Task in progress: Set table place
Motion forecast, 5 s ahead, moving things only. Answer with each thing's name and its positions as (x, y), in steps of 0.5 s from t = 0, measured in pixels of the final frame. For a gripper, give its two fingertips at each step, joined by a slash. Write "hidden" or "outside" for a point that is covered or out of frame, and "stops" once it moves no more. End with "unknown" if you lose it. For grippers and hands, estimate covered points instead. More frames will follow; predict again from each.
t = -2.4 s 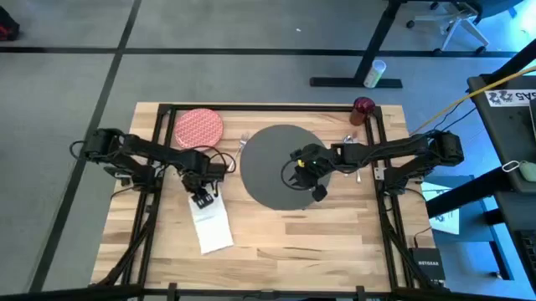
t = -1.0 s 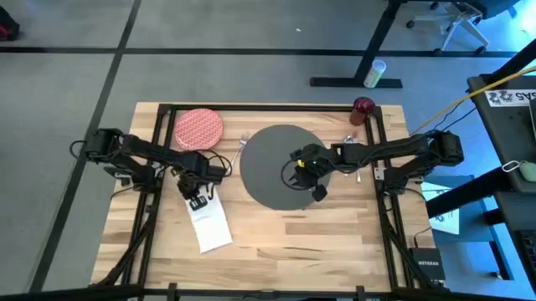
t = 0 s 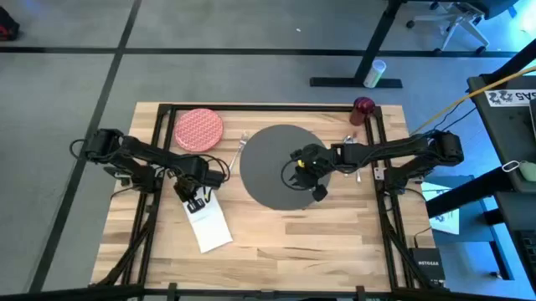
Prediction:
left gripper: (208, 201)/(192, 197) (207, 202)/(191, 197) (206, 204)/(190, 199) (202, 204)/(187, 198) (203, 204)/(187, 198) (203, 204)/(187, 198) (209, 201)/(191, 196) (215, 195)/(198, 192) (221, 200)/(205, 196) (228, 208)/(213, 203) (235, 215)/(220, 209)

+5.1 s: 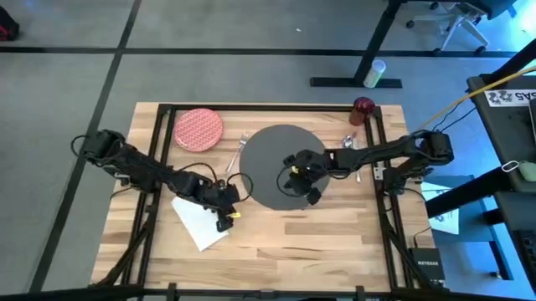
white folded napkin: (200, 220) (201, 219) (201, 218) (202, 217) (204, 213) (208, 202) stops
left gripper: (236, 217)/(222, 211) (225, 219)/(214, 214) (213, 221)/(206, 217) (202, 223)/(198, 220) (205, 217)/(202, 215) (206, 207)/(203, 206) (223, 210)/(208, 210) (229, 215)/(211, 214) (233, 205)/(215, 205) (247, 176)/(230, 177) (238, 182)/(221, 180)
right gripper: (292, 168)/(296, 180) (296, 167)/(300, 180) (301, 167)/(305, 180) stops

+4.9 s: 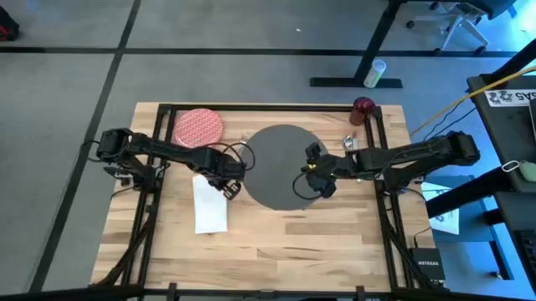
left gripper: (239, 182)/(222, 181) (235, 180)/(219, 178) (236, 177)/(220, 174) (239, 171)/(223, 170) (244, 163)/(228, 163) (249, 146)/(233, 146) (251, 146)/(234, 144) (252, 146)/(235, 143) stops

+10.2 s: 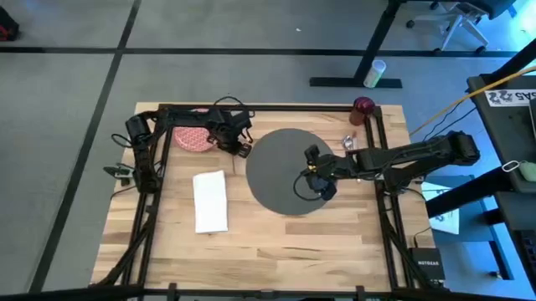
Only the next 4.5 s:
silver fork: (233, 154) (219, 157) (209, 167) (196, 187) (197, 204) (203, 209) stops
left gripper: (250, 142)/(233, 141) (244, 147)/(224, 148) (226, 154)/(213, 155) (201, 176)/(197, 175) (200, 193)/(196, 192) (206, 198)/(202, 197) (207, 199)/(202, 198) (206, 200)/(201, 199) (210, 200)/(199, 198) (221, 207)/(204, 201)

